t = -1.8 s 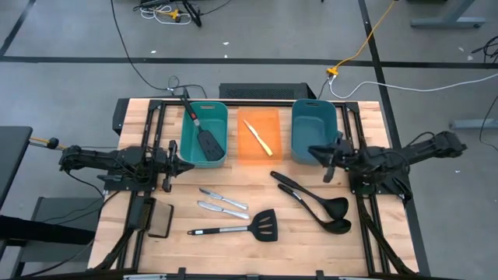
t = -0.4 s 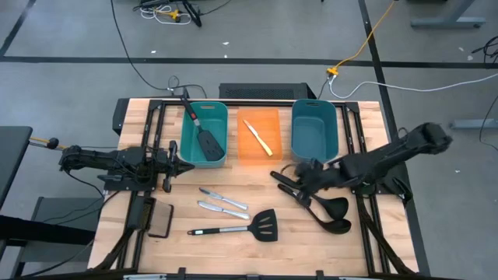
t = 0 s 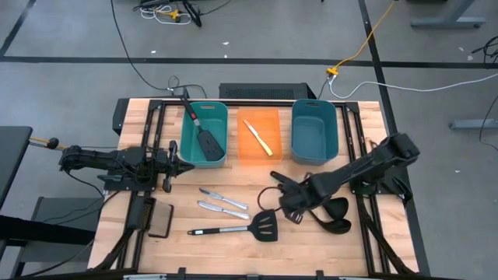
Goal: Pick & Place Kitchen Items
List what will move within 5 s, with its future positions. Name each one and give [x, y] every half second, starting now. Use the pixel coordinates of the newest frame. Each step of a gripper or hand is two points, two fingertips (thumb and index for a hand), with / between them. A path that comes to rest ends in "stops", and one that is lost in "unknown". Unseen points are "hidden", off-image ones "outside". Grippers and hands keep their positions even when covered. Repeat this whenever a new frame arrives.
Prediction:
black serving spoon: [317, 212] [317, 212] [317, 212] [314, 213] [309, 210] [301, 193] [308, 181] [321, 167] [322, 153] [321, 121] [314, 124]
black ladle: [315, 198] [315, 198] [315, 198] [314, 196] [312, 193] [309, 184] stops
robot's right gripper: [294, 204]/[298, 197] [296, 205]/[300, 198] [297, 202]/[301, 196] [297, 202]/[299, 200] [282, 204]/[283, 201] [284, 191]/[284, 188] [306, 168]/[305, 165] [322, 158]/[322, 156] [323, 143]/[323, 140] [313, 108]/[315, 106] [303, 103]/[306, 102]

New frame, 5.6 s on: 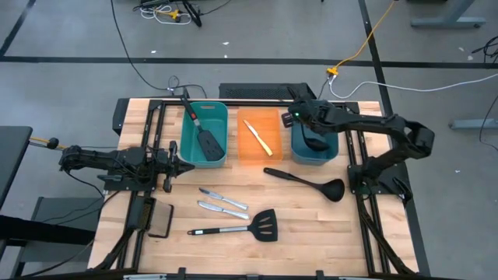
black serving spoon: [306, 127] [307, 130] [308, 131] [306, 131] [310, 133] [314, 135] stops
hand on the right: outside outside outside outside outside outside outside [295, 32]/[292, 37] [323, 49]/[320, 55] [404, 119]/[400, 124] [486, 196]/[482, 202]
robot's right gripper: [297, 108]/[299, 107] [299, 111]/[302, 111] [298, 113]/[303, 112] [295, 119]/[300, 118] [302, 117]/[305, 116] [304, 118]/[309, 117] [304, 120]/[310, 119] [299, 108]/[302, 105] [334, 129]/[334, 129] [323, 144]/[323, 144] [320, 147]/[320, 147]

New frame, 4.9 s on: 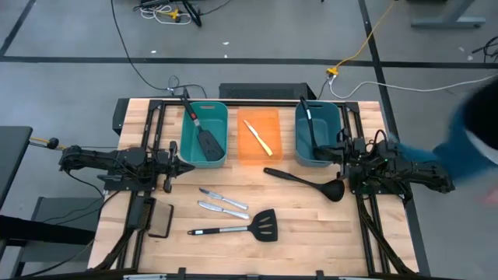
robot's left gripper: [195, 167]/[195, 168] [197, 167]/[197, 167] [201, 171]/[201, 171] [200, 176]/[200, 177] [201, 176]/[201, 176] [212, 196]/[212, 198] [212, 218]/[210, 229] [209, 227]/[207, 239] [217, 228]/[214, 239] [215, 227]/[214, 234] [213, 227]/[212, 232]
robot's right gripper: [320, 147]/[320, 147] [319, 145]/[319, 145] [316, 148]/[316, 147] [303, 151]/[303, 151] [321, 150]/[321, 150] [314, 158]/[314, 158] stops

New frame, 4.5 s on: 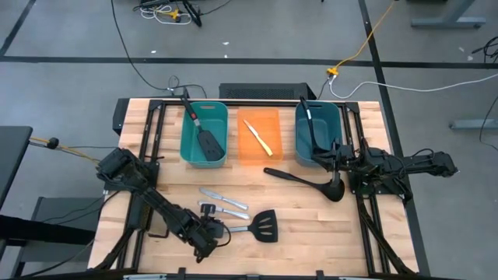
slotted turner with steel neck: [241, 228] [239, 236] [229, 200] [209, 134] [195, 101] [190, 111] [197, 122] [209, 137] [208, 142] [208, 144] [208, 146]
green plastic bin: [204, 135] [204, 135] [204, 135] [204, 135] [204, 135] [204, 135] [205, 135] [211, 139] [210, 144] [210, 147] [212, 149]
black spatula with red accent: [202, 132] [202, 132] [202, 132] [202, 132] [202, 132] [202, 132] [204, 133] [209, 135] [209, 140] stops
robot's left gripper: [215, 227]/[214, 234] [213, 227]/[212, 232] [206, 198]/[205, 203] [184, 126]/[185, 131] [163, 95]/[163, 99] [161, 102]/[160, 106] [175, 110]/[172, 113] [183, 120]/[180, 123] [186, 122]/[182, 123] [197, 122]/[193, 124] [193, 116]/[188, 121]

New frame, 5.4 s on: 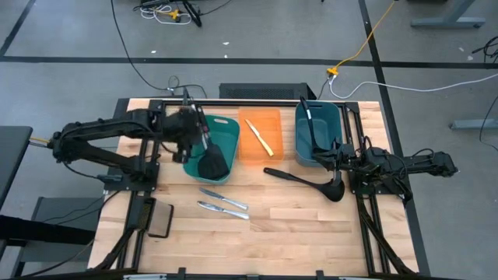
slotted turner with steel neck: [208, 147] [208, 147] [208, 143] [209, 139] stops
green plastic bin: [212, 149] [212, 149] [213, 144] [213, 139] stops
robot's left gripper: [200, 135]/[199, 141] [206, 176]/[202, 187] [215, 171]/[212, 181] [216, 168]/[216, 169] [217, 165]/[217, 166] [210, 166]/[208, 176] [219, 199]/[219, 200] [194, 169]/[194, 169] [191, 164]/[191, 165] [191, 171]/[191, 171] [191, 172]/[191, 172]
robot's right gripper: [312, 156]/[312, 156] [312, 156]/[312, 156] [311, 157]/[311, 157] [311, 157]/[311, 157] [311, 157]/[311, 157] [311, 157]/[311, 157] [309, 161]/[309, 160] [288, 173]/[288, 173] [243, 204]/[243, 201] [227, 217]/[227, 209] [229, 215]/[229, 207]

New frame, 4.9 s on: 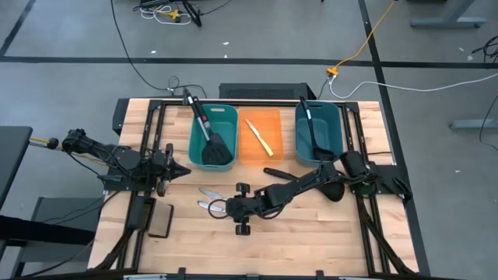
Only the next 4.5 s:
silver table knife: [223, 210] [223, 210] [223, 210] [225, 213] [228, 215] [231, 218] [234, 221] stops
robot's left gripper: [191, 171]/[191, 172] [191, 172]/[191, 173] [191, 172]/[191, 173] [191, 172]/[191, 173] [193, 173]/[193, 173] [208, 178]/[208, 178] [219, 205]/[219, 205] [217, 217]/[217, 217] [212, 216]/[212, 216] [211, 218]/[211, 218]
robot's right gripper: [229, 215]/[230, 207] [230, 217]/[230, 209] [235, 217]/[235, 209] [242, 216]/[242, 212] [249, 220]/[249, 216] [252, 225]/[252, 221] stops

